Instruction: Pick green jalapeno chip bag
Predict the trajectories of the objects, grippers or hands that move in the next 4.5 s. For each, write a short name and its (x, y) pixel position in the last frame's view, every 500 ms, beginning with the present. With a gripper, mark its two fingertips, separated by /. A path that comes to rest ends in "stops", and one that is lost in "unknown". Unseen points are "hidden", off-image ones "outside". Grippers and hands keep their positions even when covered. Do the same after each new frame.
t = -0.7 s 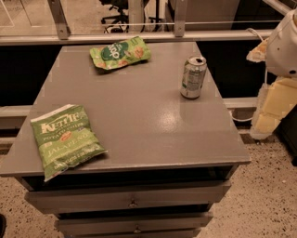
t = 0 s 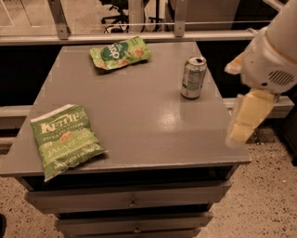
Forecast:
green Kettle jalapeno chip bag: (65, 139) (65, 139) (65, 139) (65, 139) (65, 139) (65, 137) (65, 131) (64, 125) (65, 122) (70, 107)
robot gripper: (233, 144)/(227, 69) (181, 156)/(179, 88) (152, 161)/(154, 96) (136, 161)/(141, 99) (112, 160)/(124, 102) (91, 157)/(108, 106) (84, 149)/(100, 111) (78, 140)/(91, 116) (76, 132)/(86, 118) (79, 111)/(85, 104)

